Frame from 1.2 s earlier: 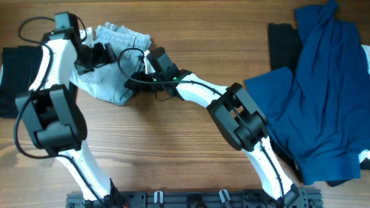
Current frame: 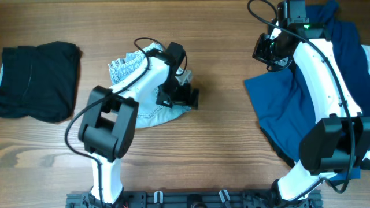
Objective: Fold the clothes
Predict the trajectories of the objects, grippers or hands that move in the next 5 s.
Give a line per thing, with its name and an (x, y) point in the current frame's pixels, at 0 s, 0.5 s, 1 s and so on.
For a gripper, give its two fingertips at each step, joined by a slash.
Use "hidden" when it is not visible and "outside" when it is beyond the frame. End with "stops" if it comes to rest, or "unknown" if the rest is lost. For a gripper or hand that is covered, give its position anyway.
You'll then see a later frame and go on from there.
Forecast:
folded light blue jeans: (150, 88) (150, 88) (160, 86) (117, 79) (47, 72) (33, 81) stops
robot's left gripper: (172, 105)/(196, 107) (109, 87)/(127, 74) (136, 75)/(137, 74) (57, 42)/(58, 41) outside outside (62, 44)/(82, 34) (115, 90)/(142, 86) (110, 103)/(140, 103) stops
robot's right gripper: (258, 57)/(258, 57) (245, 58)/(247, 58) (245, 58)/(247, 59) (244, 60)/(247, 61) (244, 61)/(247, 62) (244, 63)/(247, 64) (235, 56)/(256, 62) (236, 78)/(262, 86) (256, 104)/(287, 104) (251, 106)/(281, 107) (270, 116)/(305, 112)

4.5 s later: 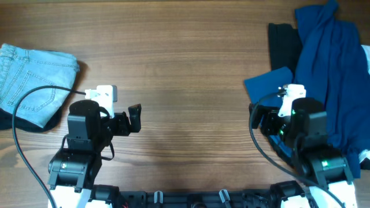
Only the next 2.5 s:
robot's right gripper: (251, 106)/(281, 107) (270, 116)/(305, 112) (252, 112)/(284, 102) stops

